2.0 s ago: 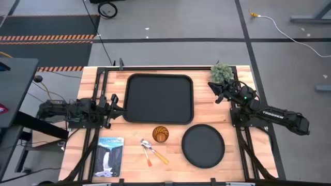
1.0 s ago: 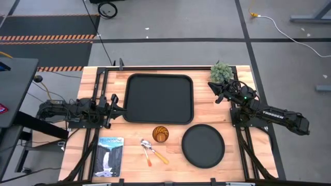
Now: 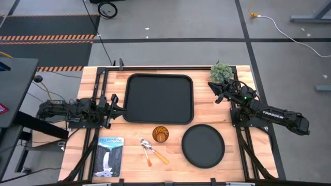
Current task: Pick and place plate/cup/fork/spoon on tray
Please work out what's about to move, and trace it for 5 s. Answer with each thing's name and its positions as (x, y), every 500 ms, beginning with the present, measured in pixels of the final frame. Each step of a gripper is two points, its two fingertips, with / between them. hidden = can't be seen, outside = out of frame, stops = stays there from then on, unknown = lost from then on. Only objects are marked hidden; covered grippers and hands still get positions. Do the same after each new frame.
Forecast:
robot's left gripper: (127, 111)/(126, 112) (127, 111)/(126, 112) (126, 109)/(125, 110) (122, 102)/(122, 104) (120, 104)/(120, 106) (122, 104)/(122, 105) (124, 100)/(124, 101) (128, 103)/(128, 104) stops
robot's right gripper: (208, 83)/(208, 82) (208, 83)/(208, 82) (208, 82)/(208, 82) (210, 88)/(210, 87) (203, 88)/(203, 87) (183, 93)/(183, 93) (173, 98)/(173, 97) (165, 105)/(165, 102) (160, 118)/(160, 114) (158, 126)/(159, 121) (159, 128)/(159, 122)

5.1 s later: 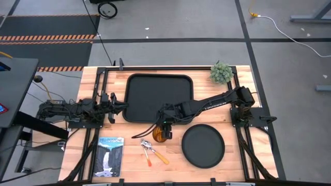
amber patterned cup: (160, 134) (160, 134) (160, 134) (160, 134) (162, 134) (165, 131) (167, 126) (173, 110) (179, 89) (182, 81) (184, 79)
robot's right gripper: (159, 127)/(160, 122) (161, 130)/(162, 124) (161, 130)/(162, 124) (163, 130)/(163, 125) (163, 128)/(163, 126) (164, 126)/(164, 126) (167, 119)/(167, 119) (174, 104)/(174, 103) (182, 83)/(182, 83) (185, 74)/(185, 74) (188, 72)/(188, 72)

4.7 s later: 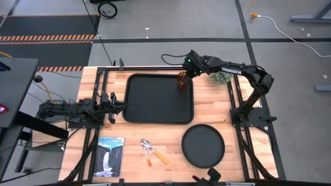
robot's left gripper: (128, 104)/(128, 105) (128, 104)/(128, 105) (128, 104)/(128, 105) (128, 104)/(128, 105) (128, 103)/(128, 106) (127, 109)/(126, 113) (131, 106)/(131, 109) (134, 113)/(134, 115) (136, 118)/(138, 120) (141, 123)/(143, 125) (140, 126)/(141, 130)
robot's right gripper: (186, 74)/(186, 74) (187, 73)/(188, 72) (186, 75)/(187, 74) (186, 75)/(188, 73) (188, 71)/(192, 68) (180, 80)/(183, 75) (172, 85)/(174, 78) (172, 95)/(173, 88) (173, 105)/(173, 98) (175, 117)/(174, 110) (165, 124)/(164, 117)

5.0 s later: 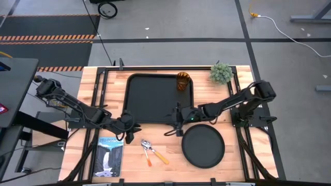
robot's left gripper: (140, 126)/(141, 130) (132, 131)/(134, 134) (135, 137)/(136, 140) (138, 135)/(138, 137) (139, 136)/(139, 140) (141, 137)/(141, 140) (141, 138)/(141, 139) (141, 140)/(141, 140) (138, 137)/(138, 137) (137, 137)/(137, 137) (137, 134)/(137, 136)
robot's right gripper: (165, 124)/(164, 117) (160, 131)/(160, 124) (160, 130)/(160, 123) (160, 130)/(160, 124) (160, 132)/(161, 125) (160, 132)/(161, 125) (160, 132)/(161, 125) (160, 132)/(161, 125) (162, 130)/(163, 123) (164, 126)/(165, 119) (173, 132)/(173, 126)

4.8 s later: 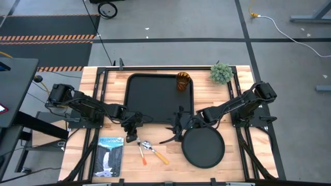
round black plate: (203, 146) (203, 146) (203, 146) (203, 146) (203, 145) (198, 146) (187, 134) (177, 111) (176, 104) (173, 105) (171, 106)
robot's left gripper: (137, 137)/(137, 137) (136, 134)/(137, 137) (135, 133)/(135, 136) (136, 131)/(136, 134) (136, 131)/(136, 134) (139, 126)/(139, 129) (142, 118)/(143, 121) (148, 110)/(149, 114) stops
robot's right gripper: (166, 128)/(166, 121) (187, 132)/(188, 126) (202, 128)/(203, 123) (206, 127)/(208, 121) (208, 127)/(209, 125) (208, 128)/(208, 128) (198, 124)/(198, 124) (196, 112)/(196, 112) (194, 108)/(194, 108) (188, 111)/(189, 111) (187, 107)/(190, 107)

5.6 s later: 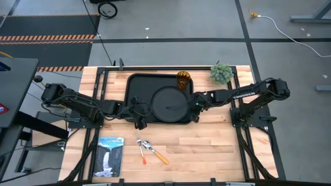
robot's left gripper: (149, 110)/(151, 114) (149, 110)/(151, 114) (149, 105)/(150, 109) (150, 106)/(151, 109) (150, 110)/(151, 113) (150, 110)/(151, 113) (150, 110)/(151, 113) (149, 108)/(150, 111) (143, 111)/(144, 114) (143, 112)/(144, 115) (142, 114)/(144, 117)
robot's right gripper: (188, 112)/(189, 108) (190, 109)/(190, 105) (180, 105)/(181, 101) (171, 90)/(171, 86) (172, 77)/(173, 74) (174, 78)/(175, 74) (176, 78)/(177, 75) (167, 82)/(168, 78) (170, 97)/(170, 94) (176, 116)/(176, 112) (180, 121)/(179, 118)

